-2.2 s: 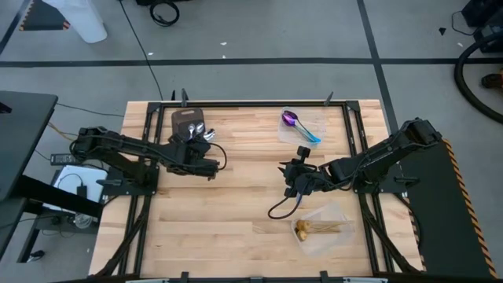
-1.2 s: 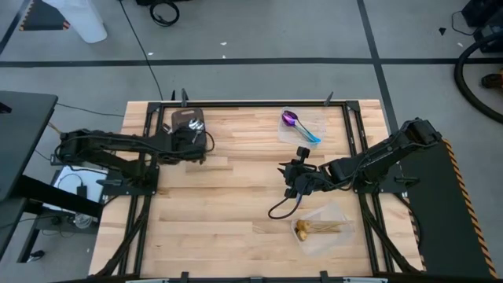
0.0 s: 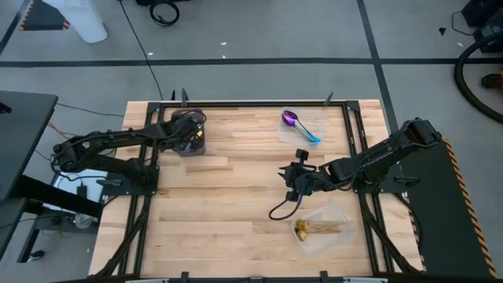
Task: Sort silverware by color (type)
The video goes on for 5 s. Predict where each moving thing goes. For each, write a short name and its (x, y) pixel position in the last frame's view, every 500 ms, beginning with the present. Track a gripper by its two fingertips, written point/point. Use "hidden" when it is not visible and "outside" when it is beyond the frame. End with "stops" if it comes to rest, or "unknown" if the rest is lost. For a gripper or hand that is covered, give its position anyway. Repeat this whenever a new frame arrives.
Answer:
robot's left gripper: (182, 131)/(186, 133) (201, 129)/(206, 134) (231, 126)/(235, 132) (238, 133)/(241, 140) (240, 137)/(243, 144) (240, 137)/(243, 144) (240, 137)/(242, 144) (239, 137)/(242, 144) (236, 142)/(238, 150) (231, 150)/(234, 157) (242, 172)/(244, 179)
robot's right gripper: (278, 173)/(279, 168) (280, 173)/(281, 169) (282, 171)/(283, 168) (283, 171)/(285, 168) (288, 172)/(290, 169) (288, 172)/(290, 169) (296, 173)/(300, 169) (299, 184)/(305, 178) (301, 184)/(303, 181) (297, 182)/(297, 181) (291, 180)/(291, 180)

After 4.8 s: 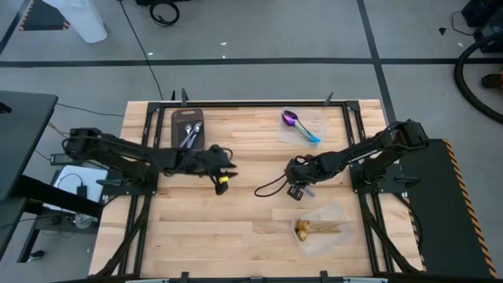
silver spoon: (303, 187) (286, 181) (266, 172) (259, 168) (257, 166) (257, 166) (257, 164) (256, 161) (253, 154) (237, 137) (218, 127)
robot's left gripper: (236, 166)/(238, 172) (249, 174)/(251, 180) (254, 175)/(256, 182) (262, 171)/(263, 179) (264, 171)/(264, 179) (264, 173)/(264, 174) (264, 172)/(264, 174) (263, 171)/(263, 173) (257, 163)/(257, 165) (238, 148)/(239, 149) (217, 138)/(218, 139)
robot's right gripper: (294, 180)/(294, 180) (283, 180)/(283, 180) (264, 173)/(264, 173) (257, 168)/(257, 168) (256, 166)/(256, 166) (256, 166)/(256, 166) (256, 170)/(256, 167) (262, 175)/(263, 162) (271, 177)/(274, 165) (276, 179)/(280, 168) (277, 180)/(280, 169)

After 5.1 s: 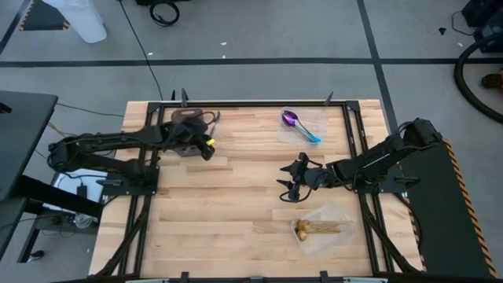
silver spoon: (214, 126) (198, 124) (189, 124) (187, 128) (185, 134) (184, 138) hidden hidden hidden hidden (184, 141)
robot's left gripper: (212, 137)/(213, 138) (193, 135)/(194, 136) (183, 134)/(185, 135) (183, 141)/(184, 142) (183, 147)/(185, 148) (182, 146)/(187, 148) (197, 140)/(202, 144) (216, 141)/(219, 146) (216, 138)/(218, 144) (206, 141)/(208, 147) (199, 141)/(200, 148)
robot's right gripper: (277, 180)/(280, 170) (278, 180)/(281, 169) (278, 180)/(282, 169) (282, 177)/(285, 167) (300, 162)/(304, 154) (302, 161)/(306, 153) (305, 162)/(309, 153) (307, 162)/(310, 154) (315, 161)/(315, 153) (314, 164)/(314, 158) (317, 159)/(316, 153)

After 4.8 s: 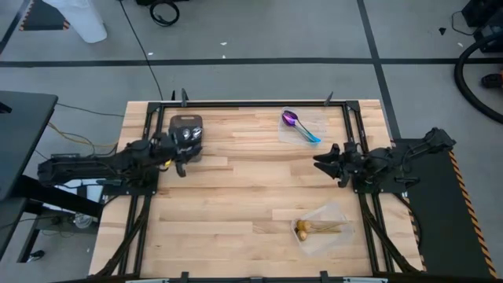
robot's left gripper: (201, 141)/(202, 148) (195, 140)/(197, 147) (191, 136)/(194, 143) (188, 128)/(192, 134) stops
robot's right gripper: (314, 164)/(312, 158) (315, 161)/(315, 153) (317, 151)/(317, 144) (322, 149)/(321, 142) (316, 147)/(317, 140) stops

